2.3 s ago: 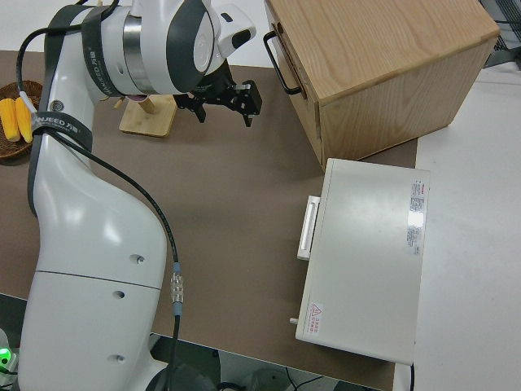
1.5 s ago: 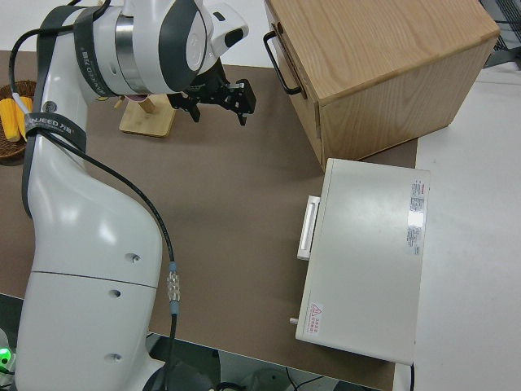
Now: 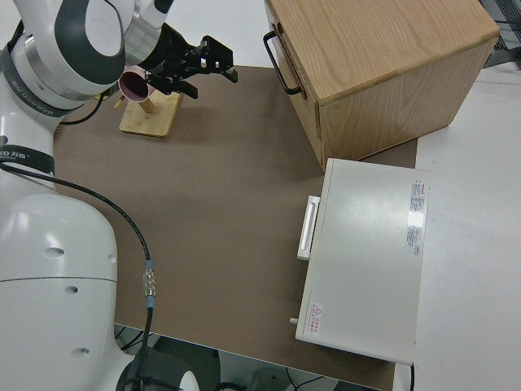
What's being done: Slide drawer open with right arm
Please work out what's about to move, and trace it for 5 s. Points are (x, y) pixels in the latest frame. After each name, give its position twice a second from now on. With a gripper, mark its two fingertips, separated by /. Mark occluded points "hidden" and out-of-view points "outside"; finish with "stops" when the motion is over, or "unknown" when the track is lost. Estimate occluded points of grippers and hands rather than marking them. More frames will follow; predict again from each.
wooden drawer with black handle: (346, 46) (346, 46) (346, 46) (346, 46) (346, 46) (346, 46) (343, 47) (335, 50) (327, 53) (306, 61) (277, 72)
small green packet: hidden hidden hidden hidden hidden hidden hidden hidden (299, 86) (280, 92) (249, 103)
robot's right gripper: (237, 79)/(199, 94) (220, 43)/(196, 73) (242, 39)/(233, 76) (262, 46)/(259, 83) (276, 51)/(276, 84) (281, 46)/(284, 77) (285, 48)/(288, 71) (289, 59)/(290, 64) (281, 63)/(282, 66) (247, 76)/(248, 79) (209, 89)/(210, 92)

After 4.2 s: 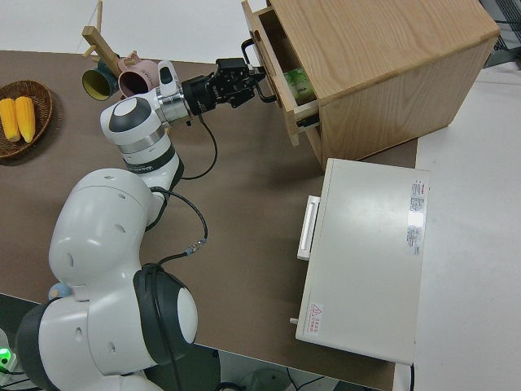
wooden drawer with black handle: (324, 54) (295, 65) (265, 76) (245, 84) (243, 86) stops
small green packet: (299, 86) (268, 97) (237, 108) (216, 115) (214, 117) (214, 119) stops
robot's right gripper: (268, 68)/(268, 71) (230, 82)/(231, 85) (199, 93)/(200, 96) (181, 100)/(183, 102) (179, 99)/(181, 103) (162, 85)/(175, 106) (151, 85)/(167, 109) (129, 100)/(142, 122) (122, 103)/(124, 122) (144, 107)/(128, 120) (177, 111)/(144, 112)

